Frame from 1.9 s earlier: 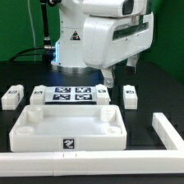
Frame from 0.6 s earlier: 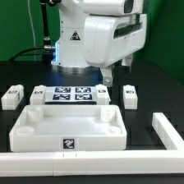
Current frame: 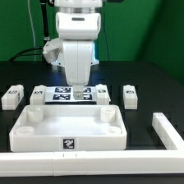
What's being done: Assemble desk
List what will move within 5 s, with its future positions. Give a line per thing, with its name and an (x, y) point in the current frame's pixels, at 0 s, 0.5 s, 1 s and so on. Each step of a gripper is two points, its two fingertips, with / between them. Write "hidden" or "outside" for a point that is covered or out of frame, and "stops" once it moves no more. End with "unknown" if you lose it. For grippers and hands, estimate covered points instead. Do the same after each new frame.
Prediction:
white square tabletop: (69, 128) (69, 128) (69, 128) (69, 128) (70, 129) (76, 130) (104, 137) (106, 138) (107, 139) stops
gripper: (78, 97)/(78, 86) (72, 110)/(71, 97) (71, 121)/(71, 107) (69, 118)/(69, 109) (69, 114)/(69, 113) (72, 115)/(72, 114) (97, 121)/(97, 119) (103, 125)/(102, 123) (103, 127)/(101, 120) (104, 132)/(100, 116) (104, 129)/(102, 113)

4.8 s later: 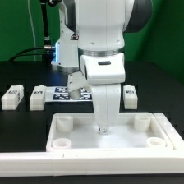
gripper: (104, 132)/(100, 116) (105, 117)/(112, 103) (109, 106)/(124, 96) (120, 102)/(146, 96) (121, 102)/(150, 98) (123, 101)/(152, 97) (121, 98)/(148, 94) (120, 95)/(147, 93) (122, 100)/(148, 98) (125, 100)/(145, 99) (130, 100)/(141, 99)

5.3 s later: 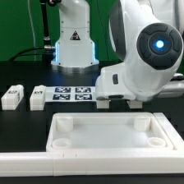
white table leg with marker tags: (132, 97) (131, 74) (131, 68) (137, 57) (138, 68) (151, 69) (156, 78) (163, 82) (162, 90) (160, 102) (160, 106)
gripper: (129, 99)/(140, 99) (123, 66)/(136, 64) (124, 68)/(138, 66) (129, 51)/(145, 48) (129, 55)/(146, 53) (143, 50)/(162, 47) (153, 64)/(170, 62) (155, 64)/(173, 63) (157, 69)/(175, 68) (152, 83)/(169, 82) (153, 87)/(171, 86)

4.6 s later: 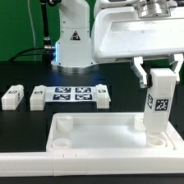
white table leg with marker tags: (159, 104) (161, 107) (162, 109) (163, 111) (163, 111) (163, 110) (163, 110) (163, 110) (163, 110) (162, 110) (160, 110)
gripper: (151, 86)/(169, 84) (154, 87)/(172, 86) (156, 93)/(173, 92) (156, 93)/(173, 91) (149, 92)/(178, 90) (144, 93)/(182, 90) (141, 91)/(180, 88) (144, 90)/(182, 86) (147, 95)/outside (152, 97)/(178, 94) (152, 96)/(171, 96)

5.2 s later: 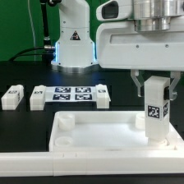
white table leg with marker tags: (157, 111) (158, 111) (158, 112) (158, 112) (157, 112) (157, 112) (157, 112) (159, 112) (165, 112) (163, 112) (160, 113)
gripper: (149, 96)/(168, 98) (149, 97)/(160, 100) (154, 95)/(161, 100) (144, 91)/(170, 98) (142, 92)/(181, 95) (136, 94)/(176, 93) (149, 93)/(167, 94) (152, 93)/(167, 97) (165, 93)/(170, 97) (153, 88)/(179, 97) (150, 90)/outside

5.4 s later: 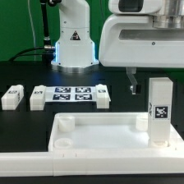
gripper: (142, 93)/(182, 95) (153, 93)/(173, 95) (155, 93)/(172, 97) (160, 93)/(168, 97) (154, 92)/(172, 99) (144, 93)/(181, 97) (143, 97)/outside (154, 97)/(173, 99) (152, 97)/(164, 101) (155, 97)/(161, 101) (145, 98)/(175, 105)

